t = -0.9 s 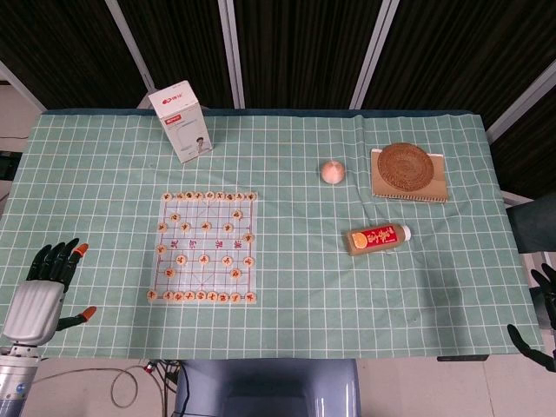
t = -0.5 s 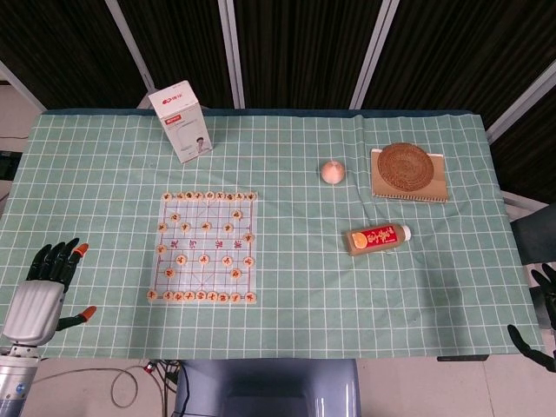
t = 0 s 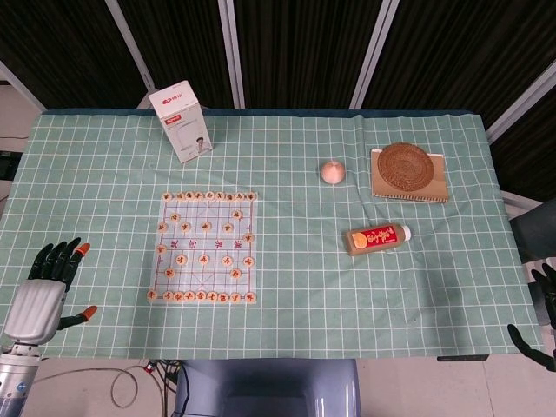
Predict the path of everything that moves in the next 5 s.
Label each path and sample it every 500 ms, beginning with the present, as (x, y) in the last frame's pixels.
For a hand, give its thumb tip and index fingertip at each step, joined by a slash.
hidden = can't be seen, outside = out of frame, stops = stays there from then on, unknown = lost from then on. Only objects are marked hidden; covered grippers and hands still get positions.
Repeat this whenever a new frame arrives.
left robot hand: (95, 308)/(88, 245) (98, 301)/(95, 238) (126, 278)/(131, 222) (150, 269)/(155, 246) (169, 268)/(173, 248) (175, 266)/(179, 248) (179, 268)/(182, 250) (181, 267)/(184, 251) (181, 267)/(184, 253) (181, 260)/(183, 247) (183, 257)/(186, 244)

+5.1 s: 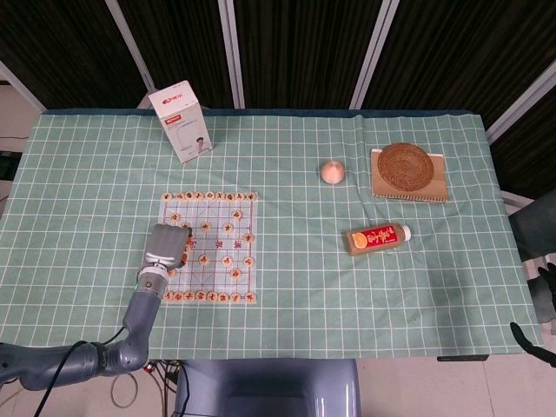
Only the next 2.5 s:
left robot hand: (184, 256)/(187, 243) (182, 256)/(186, 242) (182, 256)/(185, 242) (182, 256)/(186, 237) (179, 252)/(183, 228) (148, 266)/(146, 218)

